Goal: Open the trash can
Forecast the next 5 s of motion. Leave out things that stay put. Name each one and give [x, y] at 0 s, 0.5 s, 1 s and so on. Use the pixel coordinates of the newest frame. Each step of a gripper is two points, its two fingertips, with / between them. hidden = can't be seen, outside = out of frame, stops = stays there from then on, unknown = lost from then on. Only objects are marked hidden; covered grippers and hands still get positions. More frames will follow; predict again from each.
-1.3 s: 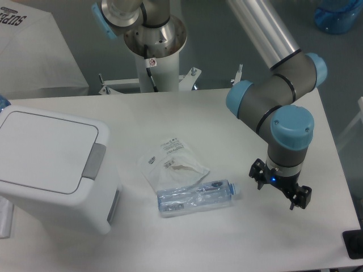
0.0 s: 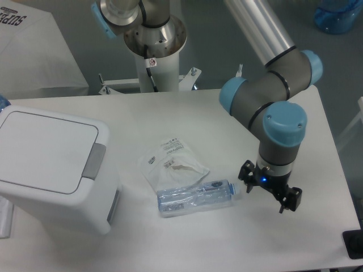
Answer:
white trash can lid: [47, 151] [47, 151] [47, 151] [47, 151] [47, 151] [47, 151] [47, 151] [35, 140] [10, 120] [6, 127] [6, 128]
gripper: [281, 211]/[249, 193] [259, 217]/[225, 202] [235, 215]/[200, 200] [202, 213]/[167, 199] [176, 205]/[137, 188] [149, 198]/[108, 179] [141, 188]/[101, 168] [137, 188]/[97, 169] [137, 188]/[97, 169] [156, 188]/[116, 170] [216, 194]/[176, 179]

